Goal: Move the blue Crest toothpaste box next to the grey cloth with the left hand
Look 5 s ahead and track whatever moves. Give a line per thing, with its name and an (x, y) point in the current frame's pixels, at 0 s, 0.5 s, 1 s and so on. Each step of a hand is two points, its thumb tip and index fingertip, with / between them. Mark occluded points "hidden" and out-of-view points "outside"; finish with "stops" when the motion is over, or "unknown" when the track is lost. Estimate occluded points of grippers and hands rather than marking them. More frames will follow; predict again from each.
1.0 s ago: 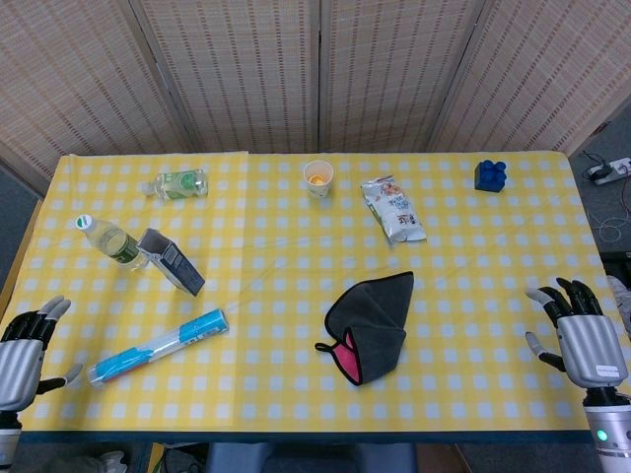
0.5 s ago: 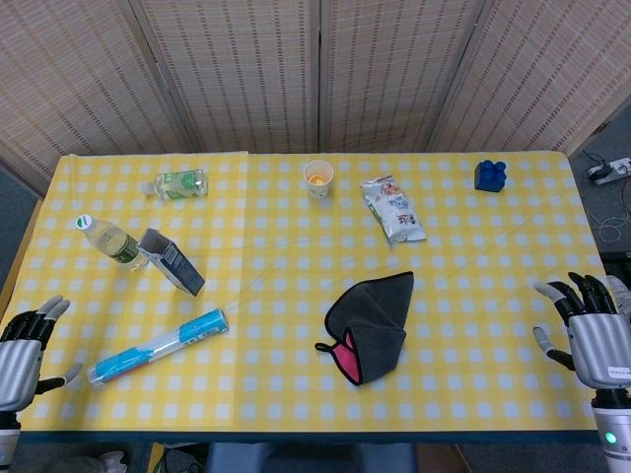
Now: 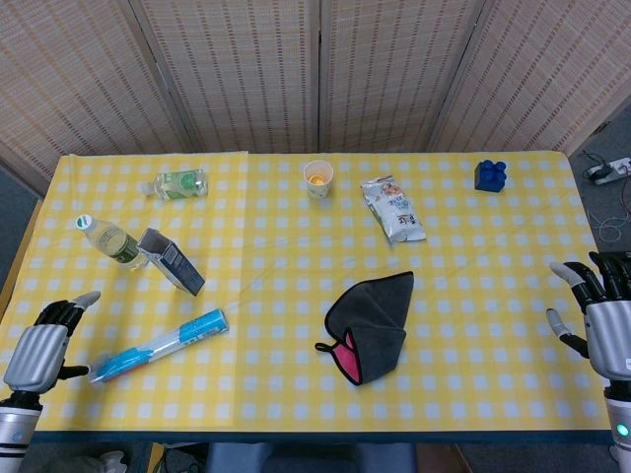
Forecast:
blue Crest toothpaste box: (172, 262) (172, 262) (173, 260) (183, 246) (216, 234) (216, 234) (216, 234) (217, 234) (218, 234) (219, 234) (223, 229)
left hand: (107, 357)/(100, 294) (147, 343)/(140, 287) (168, 323)/(160, 273) (176, 312)/(166, 265) (177, 311)/(166, 264) (194, 300)/(184, 250) (203, 292)/(192, 237) (210, 283)/(196, 227) (213, 275)/(195, 222) (215, 272)/(196, 225) (212, 266)/(200, 224)
right hand: (549, 310)/(550, 265) (550, 313)/(551, 268) (558, 317)/(560, 273) (567, 321)/(570, 277) (566, 322)/(569, 278) (564, 321)/(567, 278) (570, 324)/(574, 279) (578, 326)/(582, 280) (588, 328)/(594, 283) (594, 330)/(601, 285) (593, 330)/(598, 286)

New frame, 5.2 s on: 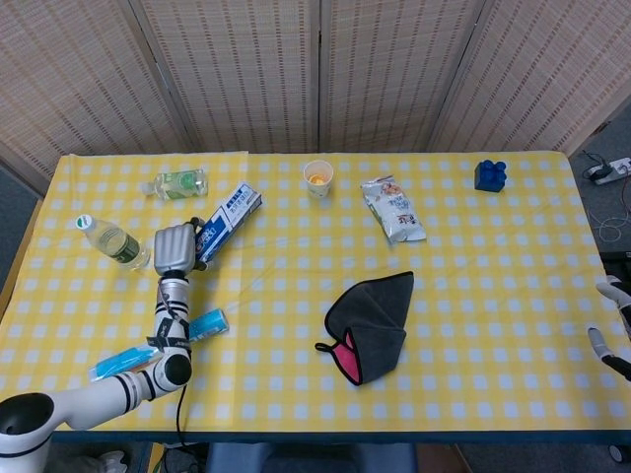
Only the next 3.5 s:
blue Crest toothpaste box: (225, 226) (203, 233) (192, 252) (171, 259) (148, 253) (193, 275) (266, 304) (267, 292)
left hand: (210, 262)/(201, 221) (179, 266)/(185, 224) (169, 279)/(185, 238) (150, 284)/(171, 243) (124, 284)/(144, 236) (162, 304)/(181, 253) (230, 323)/(249, 275) (203, 309)/(217, 253)
right hand: (591, 329)/(596, 286) (579, 328)/(583, 285) (576, 329)/(580, 286) (576, 329)/(580, 286) (571, 328)/(574, 285) (570, 329)/(573, 287) (576, 333)/(581, 290) (578, 332)/(583, 290)

